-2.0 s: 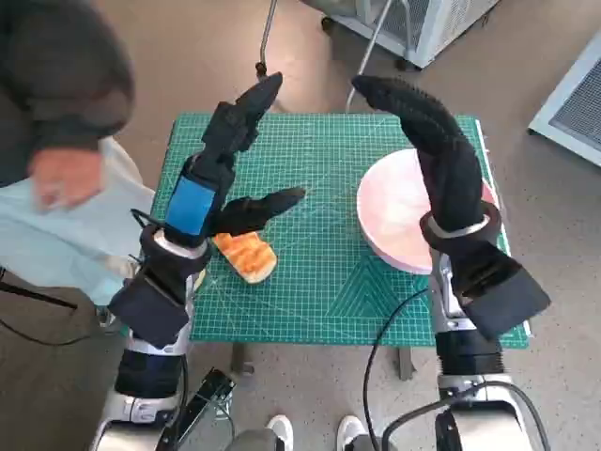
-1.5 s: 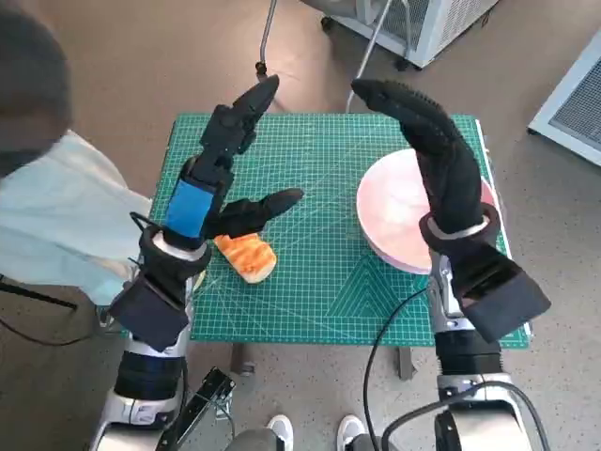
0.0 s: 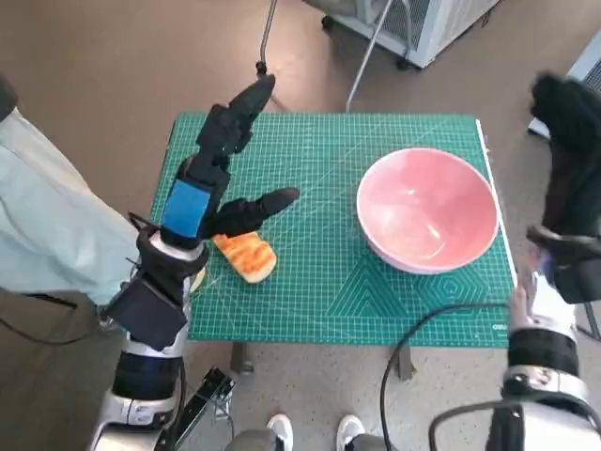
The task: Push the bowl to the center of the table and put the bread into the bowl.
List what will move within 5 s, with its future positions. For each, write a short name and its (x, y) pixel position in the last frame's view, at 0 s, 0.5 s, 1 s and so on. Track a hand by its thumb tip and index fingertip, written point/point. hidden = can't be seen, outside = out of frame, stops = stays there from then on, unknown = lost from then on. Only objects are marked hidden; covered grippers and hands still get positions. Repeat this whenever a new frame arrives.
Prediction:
pink bowl: (426, 210) (426, 210) (426, 210) (399, 210) (373, 210) (358, 209) (347, 207) stops
left robot hand: (299, 192)/(274, 75) (298, 192)/(273, 76) (297, 190)/(271, 75) (292, 193)/(268, 79) (287, 197)/(265, 84) (266, 201)/(242, 92) (242, 207)/(216, 101) (203, 215)/(198, 114) (195, 228)/(216, 142) (206, 258)/(249, 192) (214, 270)/(264, 216)
right robot hand: (597, 136)/(539, 82) (598, 179)/(545, 146) (569, 188)/(524, 172) (538, 169)/(494, 156) (507, 149)/(464, 139) (493, 129)/(450, 120) (484, 108)/(439, 100) (473, 77)/(409, 51) (472, 111)/(366, 64) (466, 133)/(356, 77) (464, 137)/(357, 83)

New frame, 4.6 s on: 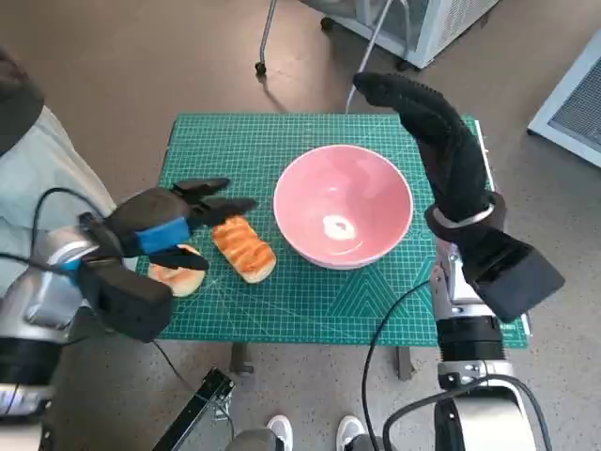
oblong striped bread: (244, 247) (244, 247) (244, 247) (253, 242) (249, 242) (220, 225) (212, 153) (289, 136) (342, 177) (342, 199) (354, 203)
left robot hand: (208, 265)/(256, 203) (216, 271)/(265, 219) (223, 277)/(274, 236) (242, 264)/(285, 232) (239, 262)/(278, 236) (207, 247)/(248, 220) (201, 180)/(244, 146) (280, 171)/(326, 120) (327, 202)/(375, 167) (321, 213)/(369, 183) (305, 209)/(366, 158)
right robot hand: (465, 136)/(355, 79) (464, 138)/(357, 84) (464, 139)/(360, 89) (467, 143)/(362, 91) (473, 152)/(369, 97) (473, 152)/(369, 97) (477, 148)/(372, 96) (482, 141)/(376, 95) (486, 139)/(379, 93) (491, 140)/(384, 93) (492, 142)/(387, 91)

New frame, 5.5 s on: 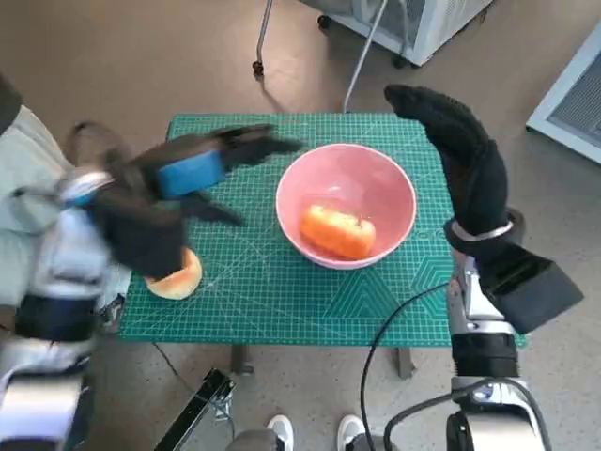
oblong striped bread: (338, 231) (353, 215) (358, 210) (350, 219) (350, 215) (346, 213) (347, 218) (348, 216) stops
round bread bun: (174, 272) (180, 270) (183, 268) (180, 270) (180, 268) (176, 259) (202, 241) (253, 202) (301, 178) (338, 214) (335, 233)
left robot hand: (243, 223)/(302, 146) (182, 254)/(233, 176) (147, 278)/(193, 203) (153, 289)/(197, 223) (164, 289)/(209, 245) (165, 278)/(204, 243) (189, 261)/(231, 225) (240, 225)/(283, 185) (287, 203)/(333, 160) (317, 235)/(371, 195) (317, 231)/(377, 177)

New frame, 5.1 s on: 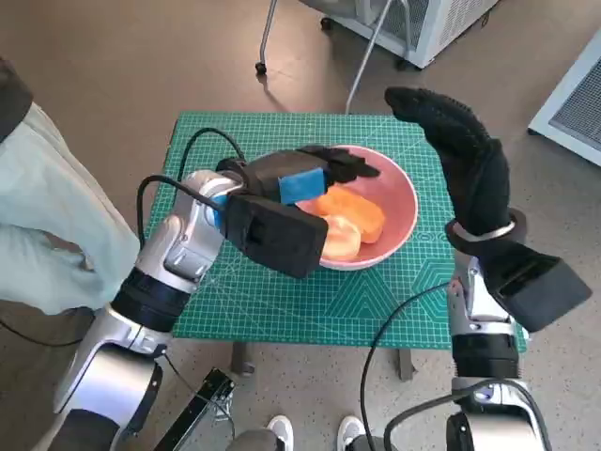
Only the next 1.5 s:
left robot hand: (316, 230)/(378, 173) (330, 192)/(368, 103) (316, 146)/(300, 32) (300, 148)/(277, 31)
right robot hand: (496, 141)/(387, 94) (498, 138)/(390, 90) (519, 122)/(402, 62) (517, 107)/(399, 46)

